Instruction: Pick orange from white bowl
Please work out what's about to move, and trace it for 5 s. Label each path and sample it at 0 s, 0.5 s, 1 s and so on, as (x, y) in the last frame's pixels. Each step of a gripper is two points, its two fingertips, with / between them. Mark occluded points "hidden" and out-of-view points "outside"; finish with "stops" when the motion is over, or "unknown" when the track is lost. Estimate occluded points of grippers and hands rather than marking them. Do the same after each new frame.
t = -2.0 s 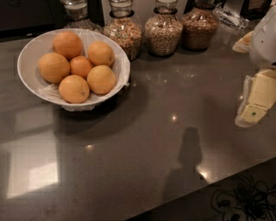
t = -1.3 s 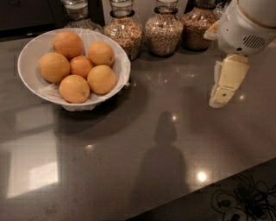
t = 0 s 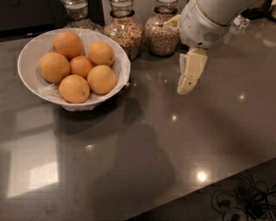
robot gripper: (181, 92)/(163, 28) (168, 86)/(145, 25) (156, 79)/(128, 22) (146, 74)/(116, 19) (144, 71)/(115, 18) (142, 67)/(114, 15) (137, 60)/(110, 9) (126, 59)/(98, 9) (116, 63)/(88, 16) (110, 65)/(88, 25) (106, 63)/(90, 34)

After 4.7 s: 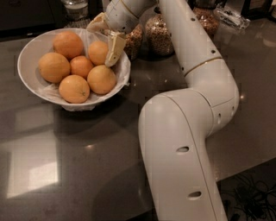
orange: (101, 54) (100, 54) (99, 53) (99, 53) (100, 54) (100, 54) (100, 54) (99, 52) (97, 44) (99, 38) (105, 36)
robot gripper: (108, 65)/(88, 28) (105, 61)/(91, 36) (103, 60)/(91, 37) (107, 63)/(91, 34) (110, 66)/(94, 40) (106, 64)/(94, 41) (106, 64)/(94, 41) (106, 62)/(93, 37) (105, 54)/(91, 28) (106, 48)/(91, 21) (110, 47)/(98, 19)

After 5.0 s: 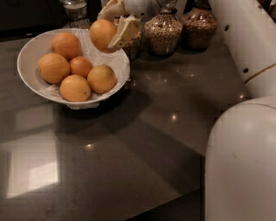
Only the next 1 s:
orange: (105, 36) (108, 39) (112, 41)
robot gripper: (110, 47)/(98, 19) (111, 52)/(103, 20) (112, 57)/(109, 21)

